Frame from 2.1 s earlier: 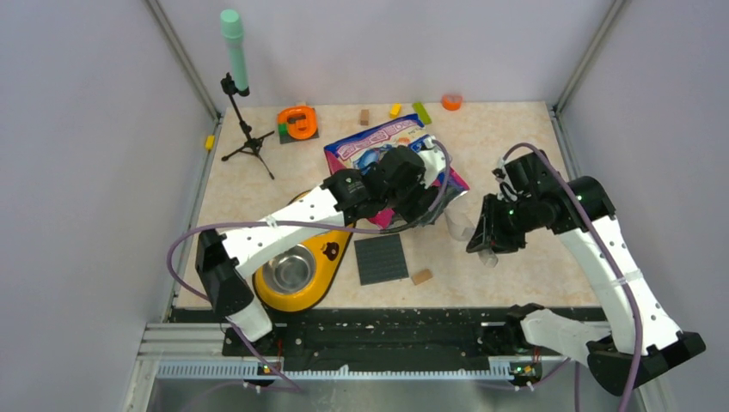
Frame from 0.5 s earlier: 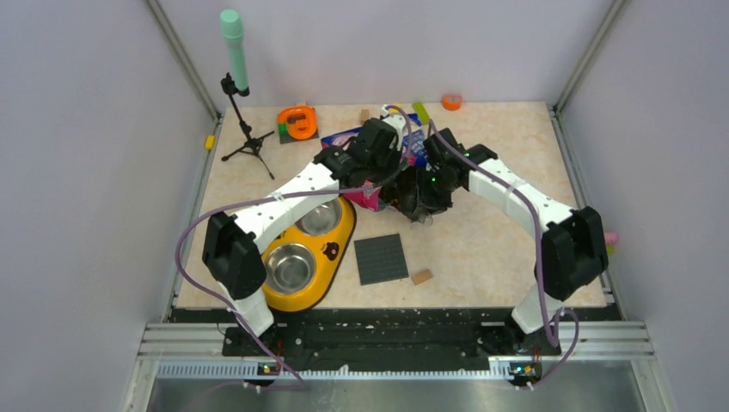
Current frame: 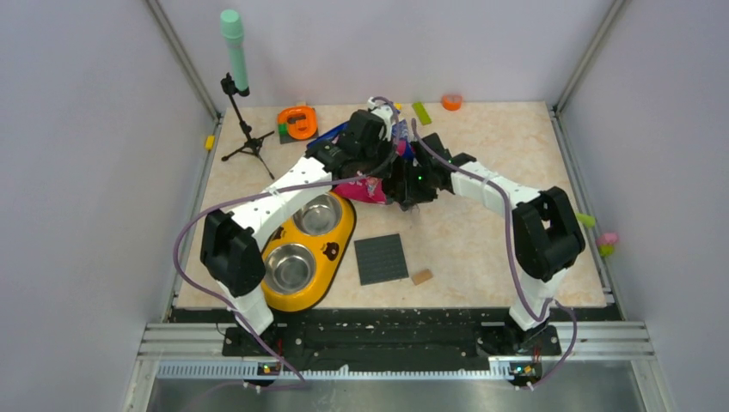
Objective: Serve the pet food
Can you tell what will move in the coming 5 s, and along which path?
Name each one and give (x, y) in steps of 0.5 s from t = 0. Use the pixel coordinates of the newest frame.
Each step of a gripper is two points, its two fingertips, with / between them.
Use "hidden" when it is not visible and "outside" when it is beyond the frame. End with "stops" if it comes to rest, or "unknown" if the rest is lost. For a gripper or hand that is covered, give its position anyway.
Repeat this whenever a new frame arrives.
pink and blue pet food bag: (364, 157) (364, 157) (363, 156) (363, 156) (364, 155) (364, 153) (364, 149) (363, 143) (359, 140) (356, 139) (353, 137)
clear plastic scoop: (401, 187) (400, 185) (399, 184) (403, 186) (408, 187) (412, 189) (413, 189) (384, 210) (352, 213) (328, 210) (317, 209)
robot's left gripper: (392, 170)/(392, 170) (390, 168)/(390, 168) (388, 166)/(388, 166) (388, 165)/(388, 165) (389, 167)/(389, 167) (389, 167)/(389, 167) (390, 149)/(390, 149) (381, 121)/(381, 121) (370, 118)/(370, 118) (367, 119)/(367, 119) (361, 114)/(361, 114)
robot's right gripper: (403, 202)/(410, 202) (398, 197)/(404, 195) (412, 205)/(418, 202) (422, 212)/(428, 208) (415, 208)/(421, 204) (425, 215)/(431, 210) (436, 217)/(443, 212) (411, 239)/(417, 233) (372, 232)/(377, 225) (364, 231)/(368, 224) (364, 228)/(368, 221)

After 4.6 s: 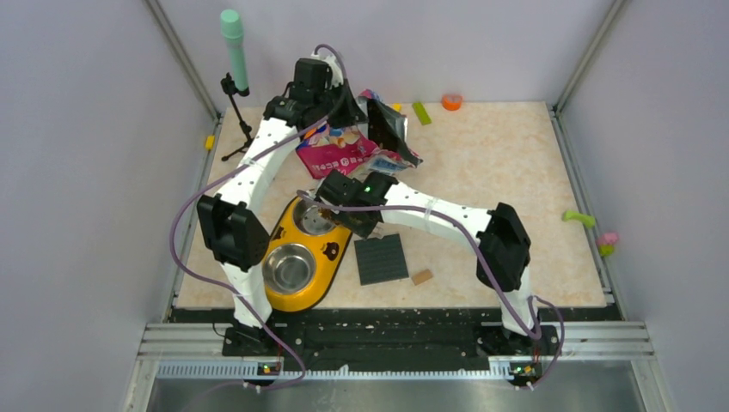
pink and blue pet food bag: (355, 139) (352, 137) (351, 135) (349, 137) (346, 138) (344, 140) stops
clear plastic scoop: (322, 209) (316, 209) (311, 212) (316, 214) (322, 215) (329, 218) (334, 218) (336, 216) (336, 214) (336, 219) (338, 222)
robot's left gripper: (366, 119)/(366, 119) (358, 112)/(358, 112) (353, 110)/(353, 110) (352, 110)/(352, 110) (349, 114)/(349, 114) (348, 117)/(348, 117) stops
robot's right gripper: (364, 231)/(368, 224) (361, 227)/(365, 220) (356, 224)/(359, 217) (356, 230)/(359, 222) stops

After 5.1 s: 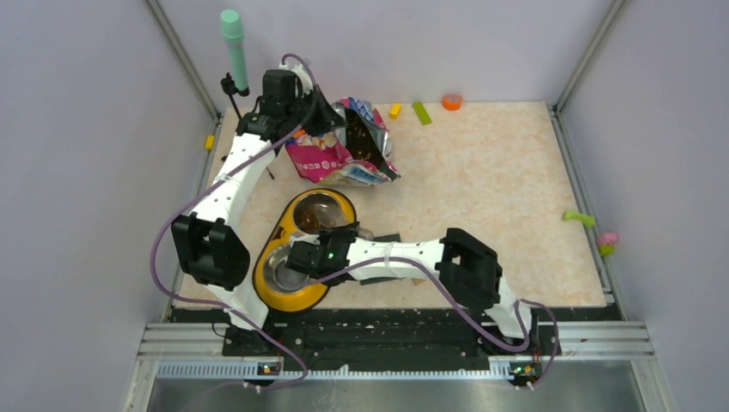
pink and blue pet food bag: (341, 143) (340, 146) (340, 145) (348, 144) (375, 152) (372, 156) stops
clear plastic scoop: (339, 222) (328, 226) (329, 226) (394, 188) (445, 182) (435, 190) (427, 181) (423, 174) (415, 180) (409, 188) (409, 193)
robot's left gripper: (346, 122)/(346, 122) (345, 124)/(345, 124) (345, 124)/(345, 124) (369, 118)/(369, 118) (414, 145)/(414, 145) (408, 153)/(408, 153) (402, 158)/(402, 158) (402, 138)/(402, 138) (394, 145)/(394, 145) (388, 161)/(388, 161) (390, 170)/(390, 170)
robot's right gripper: (357, 230)/(356, 223) (355, 241)/(356, 233) (365, 245)/(367, 237) (428, 221)/(436, 215) (461, 209)/(470, 206) (449, 221)/(458, 217) (435, 201)/(443, 198) (426, 191)/(434, 189) (410, 210)/(417, 208) (411, 207)/(418, 206) (410, 213)/(417, 213)

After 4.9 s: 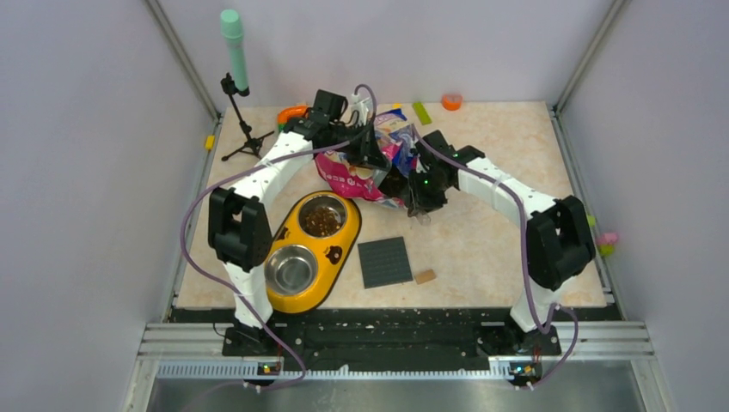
clear plastic scoop: (410, 193) (404, 191) (395, 182) (393, 180) (396, 182) (404, 193) (413, 203) (414, 208) (402, 203) (408, 199) (416, 195)
robot's left gripper: (389, 169)/(389, 169) (391, 175)/(391, 175) (390, 168)/(390, 168) (388, 165)/(388, 165) (388, 164)/(388, 164) (411, 166)/(411, 166) (408, 183)/(408, 183) (407, 190)/(407, 190) (407, 188)/(407, 188) (406, 181)/(406, 181) (409, 177)/(409, 177)
robot's right gripper: (412, 214)/(419, 213) (410, 210)/(417, 209) (399, 199)/(406, 199) (396, 196)/(403, 195) (408, 197)/(414, 195) (421, 212)/(428, 211) (427, 222)/(434, 221) (418, 230)/(425, 231) (399, 224)/(405, 226) (404, 213)/(410, 214) (423, 214)/(429, 212)

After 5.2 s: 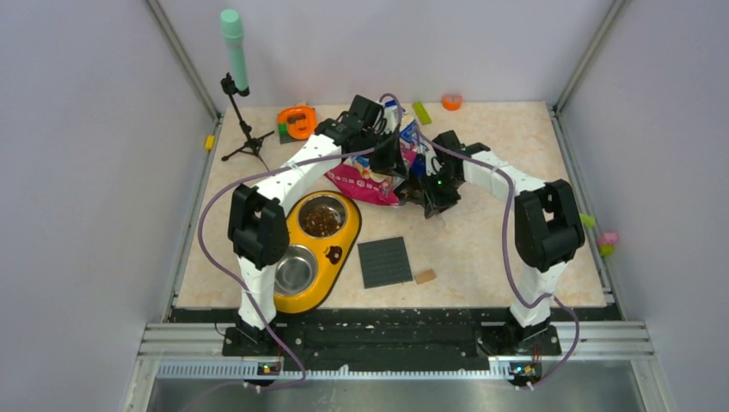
pink and blue pet food bag: (375, 160) (377, 161) (378, 162) (377, 163) (379, 166) (383, 168) stops
clear plastic scoop: (419, 193) (423, 199) (425, 203) (418, 202) (421, 208) (421, 208) stops
robot's left gripper: (409, 177)/(409, 177) (409, 178)/(409, 178) (404, 179)/(404, 179) (407, 142)/(407, 142) (411, 202)/(411, 202) (414, 192)/(414, 192) (414, 188)/(414, 188) (414, 186)/(414, 186) (412, 186)/(412, 186) (407, 185)/(407, 185) (405, 186)/(405, 186)
robot's right gripper: (427, 216)/(434, 215) (434, 226)/(441, 224) (436, 230)/(443, 228) (419, 195)/(426, 194) (433, 236)/(440, 235) (436, 230)/(442, 228) (429, 228)/(444, 223) (433, 228)/(452, 221) (430, 241)/(452, 234) (436, 240)/(459, 238) (425, 234)/(446, 229)

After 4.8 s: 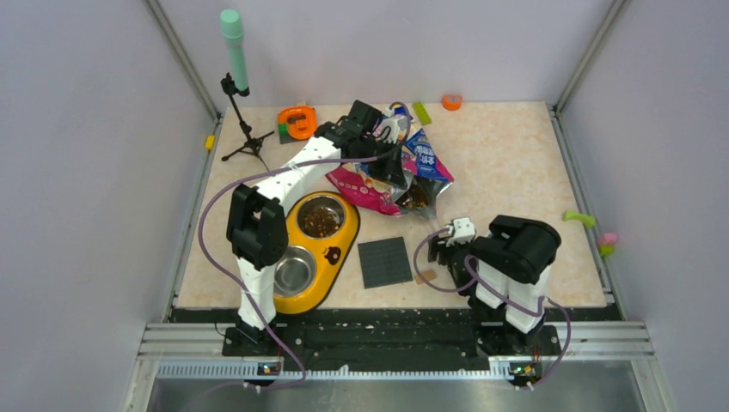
pink and blue pet food bag: (388, 168) (388, 168) (387, 167) (385, 165) (381, 162) (377, 160) (372, 157) (371, 156) (372, 155) stops
clear plastic scoop: (420, 203) (420, 203) (419, 200) (416, 197) (415, 196) (411, 194) (405, 188) (404, 187) (408, 185) (413, 181) (413, 177)
robot's left gripper: (406, 186)/(406, 186) (405, 186)/(405, 186) (405, 186)/(405, 186) (404, 181)/(404, 181) (402, 177)/(402, 177) (400, 179)/(400, 179) (399, 177)/(399, 177) (397, 174)/(397, 174) (395, 171)/(395, 171) (396, 162)/(396, 162) (395, 157)/(395, 157)
robot's right gripper: (429, 236)/(451, 232) (423, 233)/(443, 227) (426, 230)/(434, 227) (421, 225)/(429, 222) (429, 225)/(437, 223) (427, 225)/(435, 224) (415, 212)/(423, 211) (413, 208)/(420, 205) (423, 209)/(431, 206) (431, 221)/(439, 218) (434, 213)/(441, 210)

